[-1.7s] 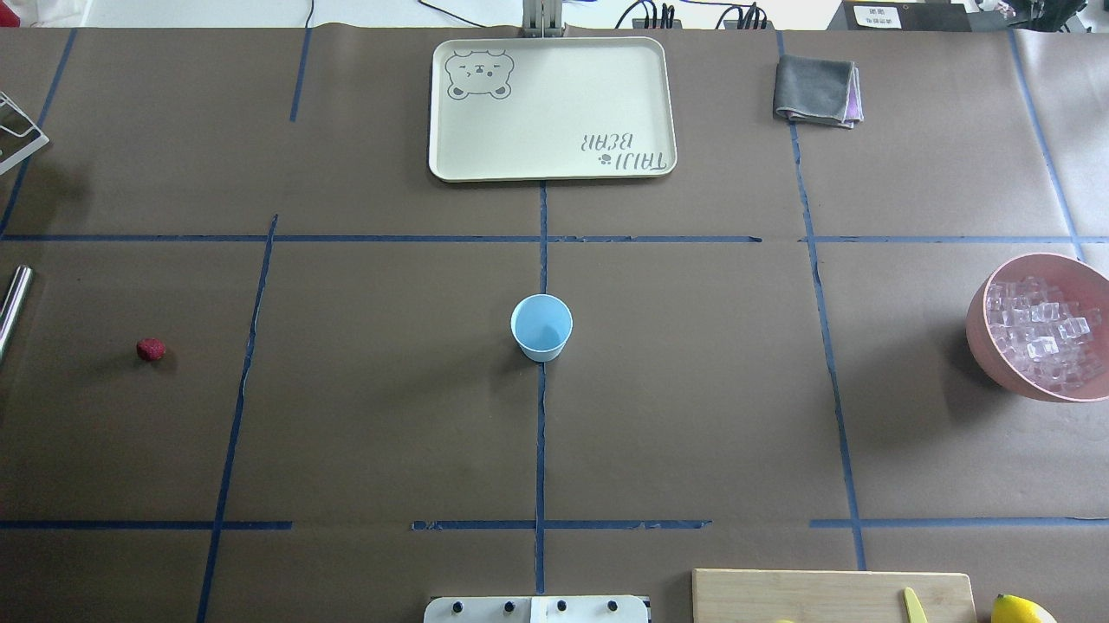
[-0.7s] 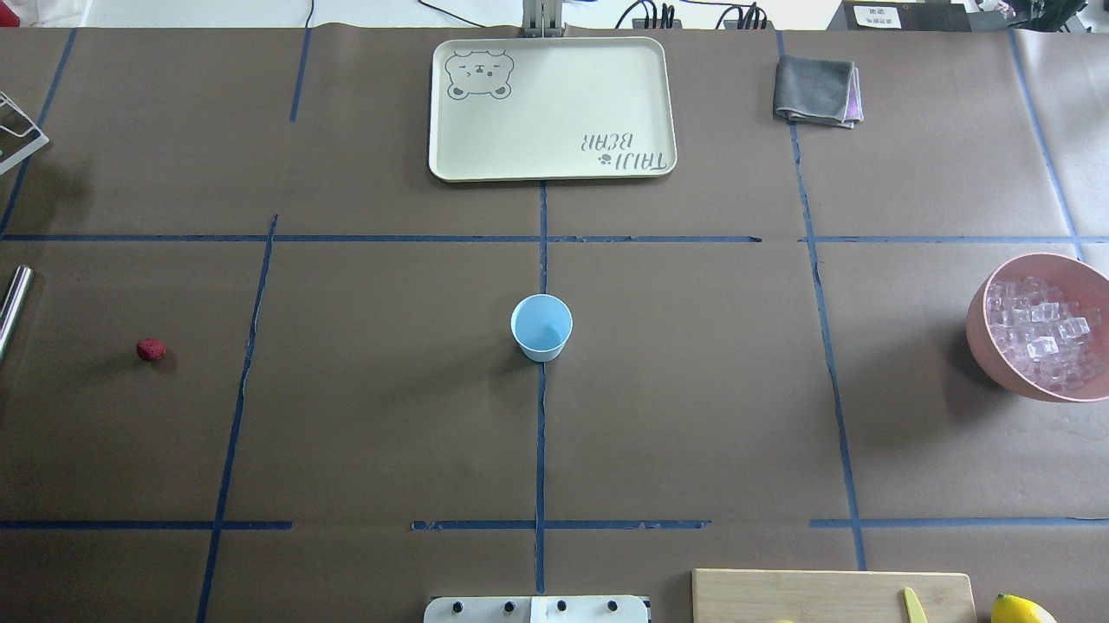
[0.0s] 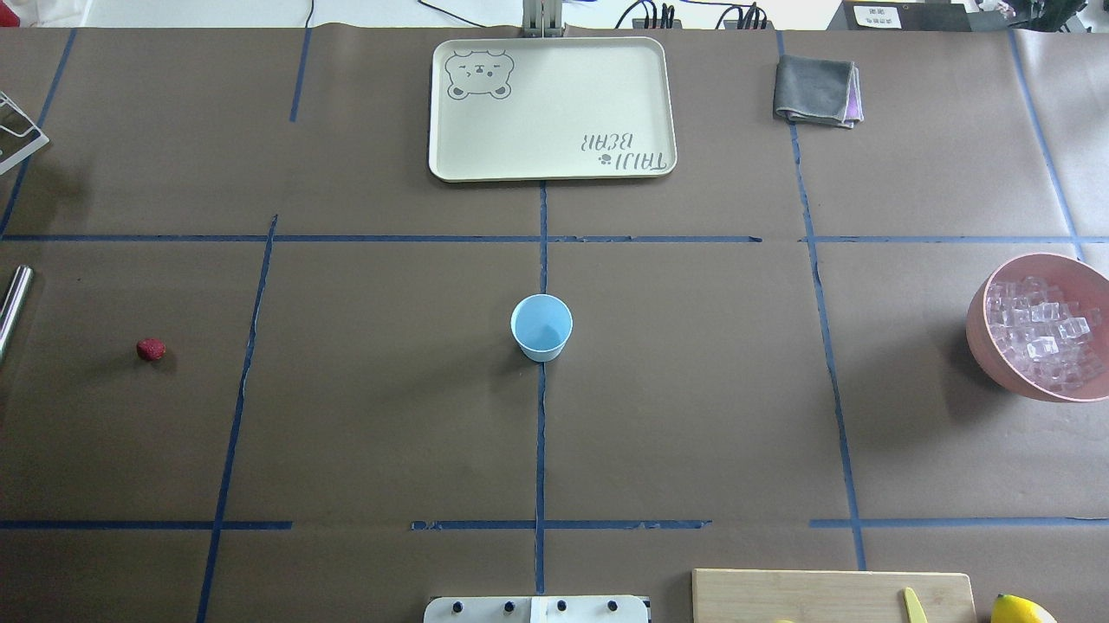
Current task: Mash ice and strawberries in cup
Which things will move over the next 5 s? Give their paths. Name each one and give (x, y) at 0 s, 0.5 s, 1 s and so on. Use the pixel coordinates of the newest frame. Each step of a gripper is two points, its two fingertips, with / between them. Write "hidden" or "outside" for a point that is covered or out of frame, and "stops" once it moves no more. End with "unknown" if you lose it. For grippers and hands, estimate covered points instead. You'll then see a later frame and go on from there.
robot's right gripper: outside outside outside (1104, 221)/outside (1061, 241)/outside (1057, 278)/outside (1031, 318)/(1094, 321) (1021, 336)/(1074, 338) (1016, 342)/(1066, 342) stops

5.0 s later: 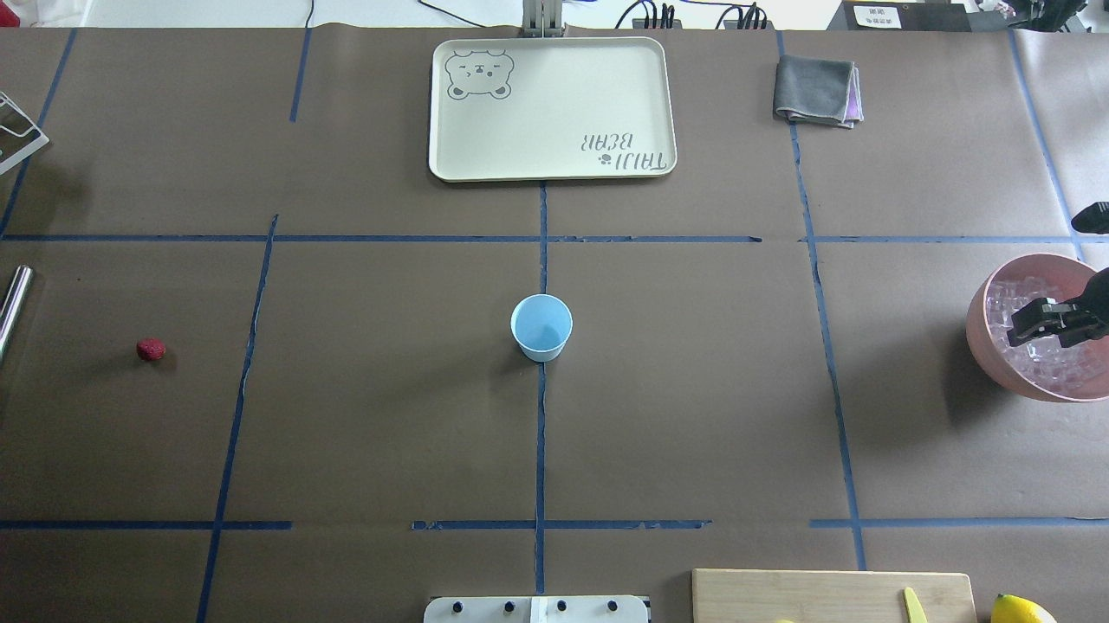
clear ice cube: (1043, 346) (1043, 346) (1033, 334) (1001, 295) (905, 269) (701, 276) (559, 302) (540, 305) (537, 307) (535, 313) (537, 317)
robot's right gripper: (1011, 340)/(1058, 340) (1012, 341)/(1055, 342) (1031, 341)/(1047, 341) (1042, 310)/(1060, 311) (896, 246)/(914, 247) (688, 269)/(707, 273) (547, 297)/(565, 300) (524, 296)/(541, 300) (534, 304)/(550, 307) stops

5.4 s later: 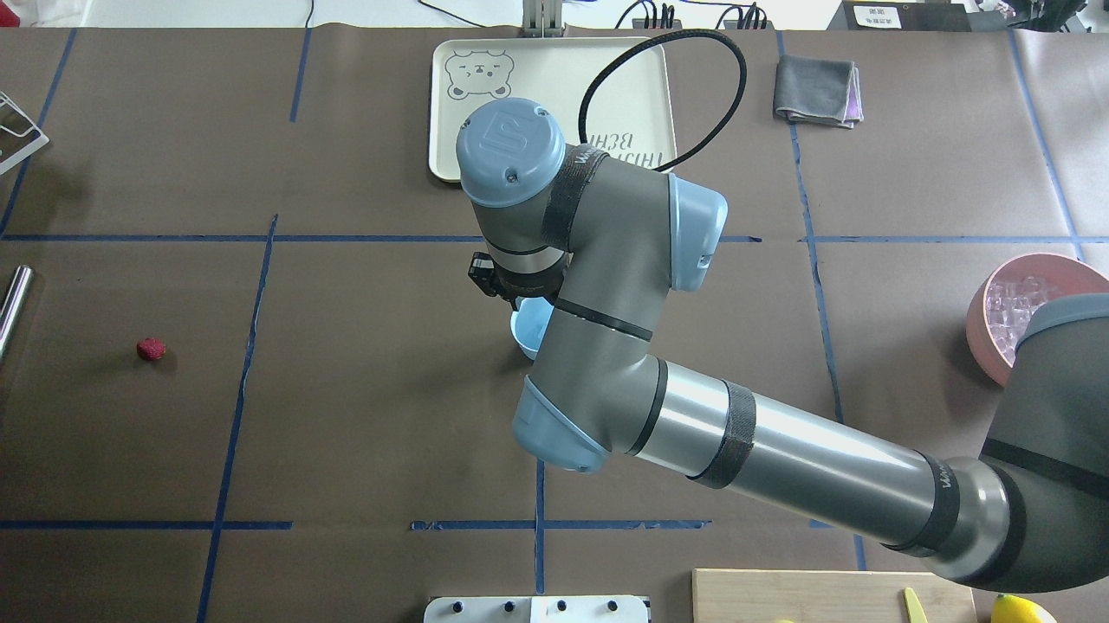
robot's right gripper: (523, 306)/(560, 313) (510, 298)/(570, 309) (503, 287)/(574, 301) (606, 247)/(683, 264) (814, 254)/(898, 261) (993, 269)/(1076, 265) (1046, 295)/outside (1051, 309)/outside (1053, 317)/(1107, 311) (1051, 317)/(1099, 311) (1051, 323)/(1100, 317)

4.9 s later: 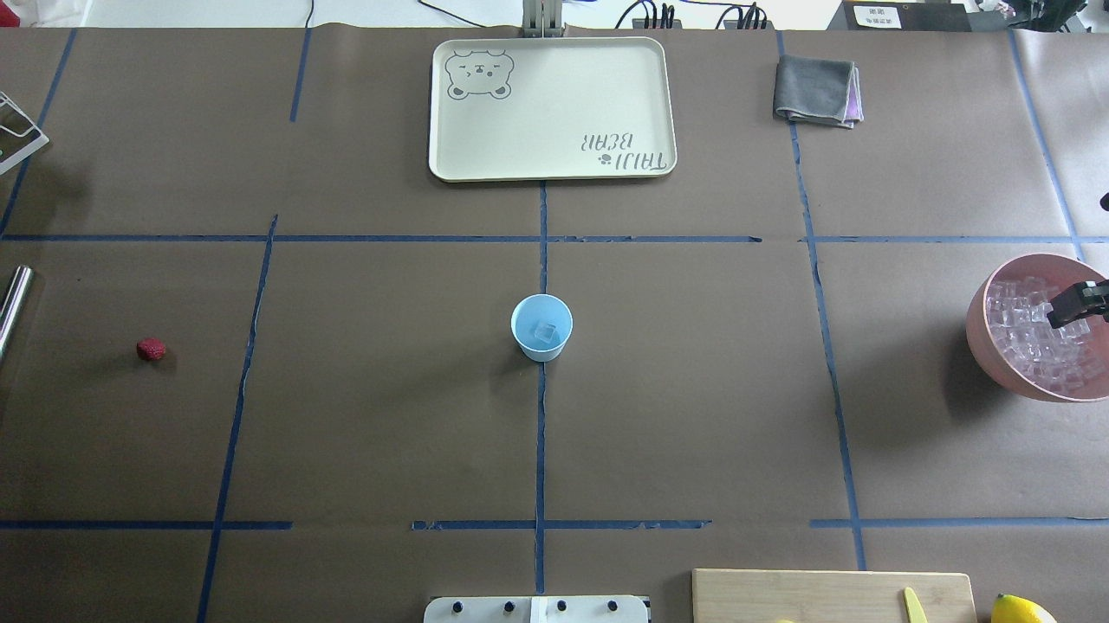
clear ice cube: (1074, 327) (1074, 327) (1075, 328) (1086, 341) (1032, 344) (870, 328) (708, 312) (576, 306) (542, 313) (532, 313) (532, 315)
robot's right gripper: (1052, 321)/(1101, 315) (1049, 329)/(1097, 323) (1048, 330)/(1093, 324) (1062, 329)/(1078, 327) (1092, 343)/outside (972, 278)/(990, 276) (708, 267)/(728, 269) (564, 307)/(582, 308) (534, 310)/(551, 312) (523, 311)/(540, 312) (524, 313)/(541, 314)

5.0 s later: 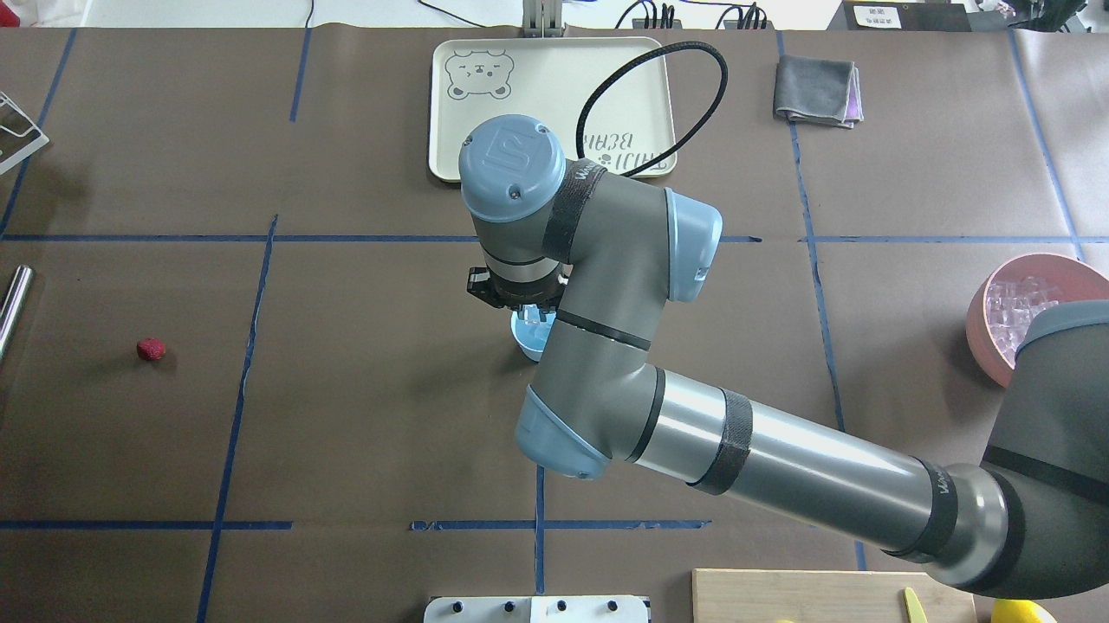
robot's right gripper: (524, 313)/(541, 314) (526, 314)/(547, 316) (507, 310)/(566, 315) (500, 306)/(569, 312) (573, 276)/(649, 285) (774, 270)/(855, 272) (956, 280)/(1035, 272) (1016, 284)/(1092, 273) (1023, 297)/(1097, 289) (1022, 304)/(1094, 297) (1021, 309)/(1086, 303)

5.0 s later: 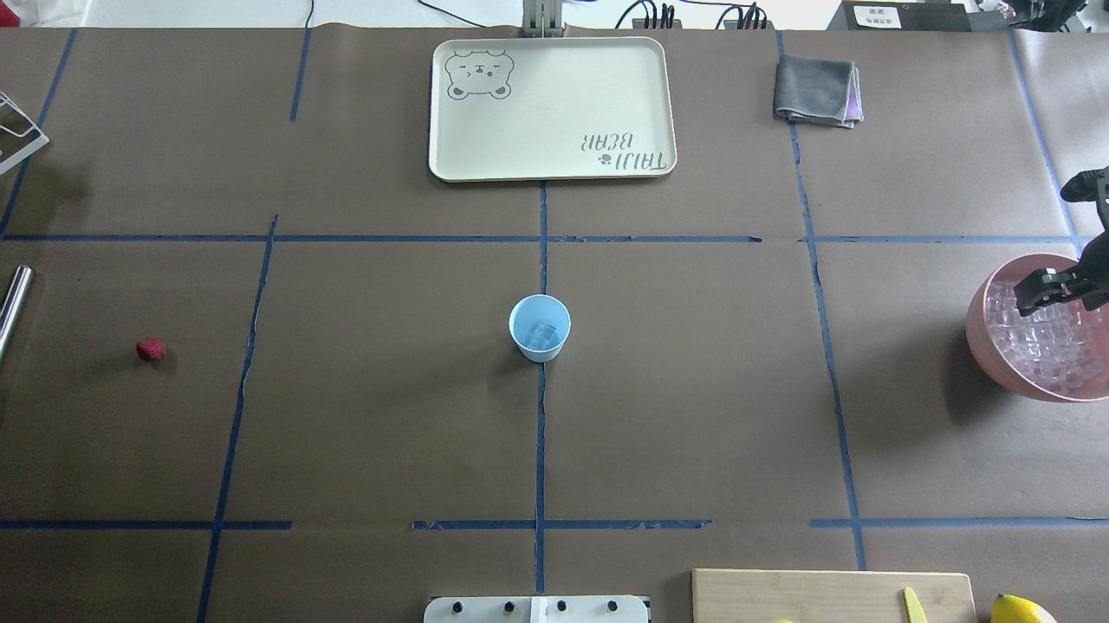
clear ice cube: (1048, 311) (1048, 311) (1049, 311) (1047, 302) (980, 273) (741, 300) (586, 309) (551, 312) (543, 313) (537, 315) (537, 329)
robot's right gripper: (1021, 310)/(1085, 304) (1023, 316)/(1069, 311) (1032, 313)/(1054, 310) (1049, 301)/(1067, 298) (959, 264)/(978, 261) (708, 293)/(726, 293) (576, 309)/(594, 310) (544, 309)/(561, 310) (533, 311)/(549, 312) (526, 310)/(545, 310) (513, 308)/(556, 309)

